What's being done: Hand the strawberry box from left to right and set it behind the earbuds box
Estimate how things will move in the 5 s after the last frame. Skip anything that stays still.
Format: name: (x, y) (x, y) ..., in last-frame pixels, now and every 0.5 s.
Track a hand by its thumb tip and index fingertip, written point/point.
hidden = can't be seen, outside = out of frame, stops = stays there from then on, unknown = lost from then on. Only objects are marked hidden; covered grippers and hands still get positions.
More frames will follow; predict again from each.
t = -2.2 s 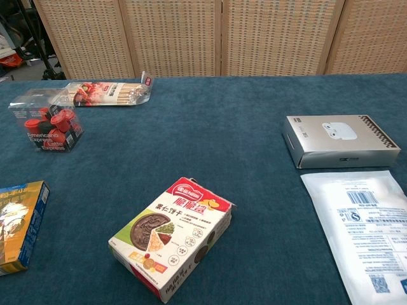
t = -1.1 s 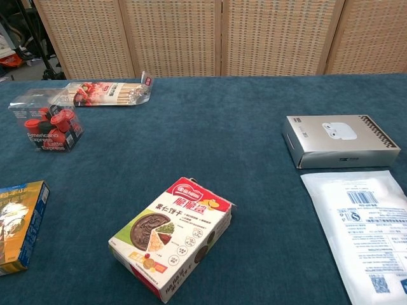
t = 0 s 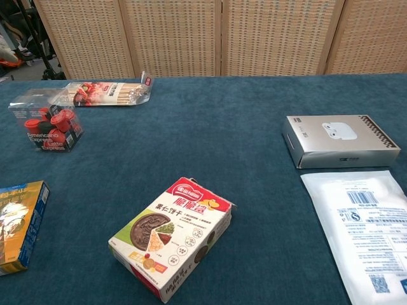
clear plastic box of red and black capsules: (48, 120) (48, 120) (48, 120) (49, 117) (60, 109) (111, 100) (164, 122) (188, 134) (194, 134) (191, 134) (190, 133)
left robot hand: (0, 102)/(17, 61) (0, 109)/(39, 67) (18, 124)/(55, 83) (32, 124)/(61, 87) (48, 117)/(68, 82) (98, 108)/(117, 69) (153, 129)/(168, 89) (184, 144)/(194, 102) (187, 154)/(203, 101) (170, 115)/(189, 60) (89, 83)/(114, 10)

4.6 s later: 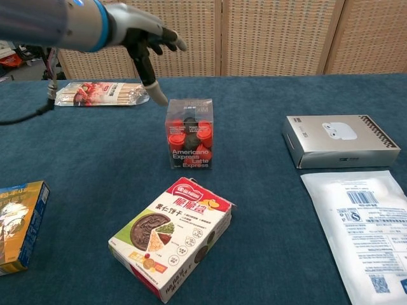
clear plastic box of red and black capsules: (190, 133) (190, 133) (190, 133) (190, 133) (190, 133) (190, 133) (190, 133) (191, 134) (197, 134) (229, 108) (270, 86)
left robot hand: (167, 105)/(186, 50) (70, 78)/(97, 0) outside outside outside outside outside outside outside outside outside
right robot hand: outside outside (406, 143)/(376, 55) (332, 156)/(296, 77) (236, 150)/(205, 85) (199, 143)/(177, 88) (191, 147)/(173, 97) (196, 150)/(178, 104) (202, 143)/(190, 109) (234, 117)/(220, 83) (274, 94)/(263, 63)

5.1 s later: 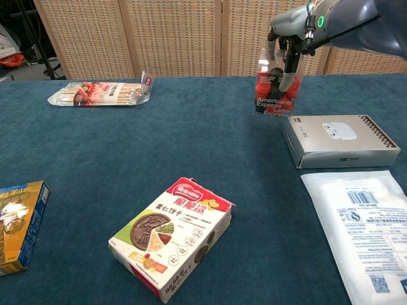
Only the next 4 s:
clear plastic box of red and black capsules: (278, 83) (302, 81) (319, 84) (326, 92) (328, 97) stops
right robot hand: (282, 90)/(272, 59) (308, 87)/(292, 58) (326, 88)/(309, 62) (334, 96)/(316, 69) (338, 101)/(316, 72) (341, 94)/(315, 55) (352, 84)/(325, 33) (374, 98)/(350, 14) outside

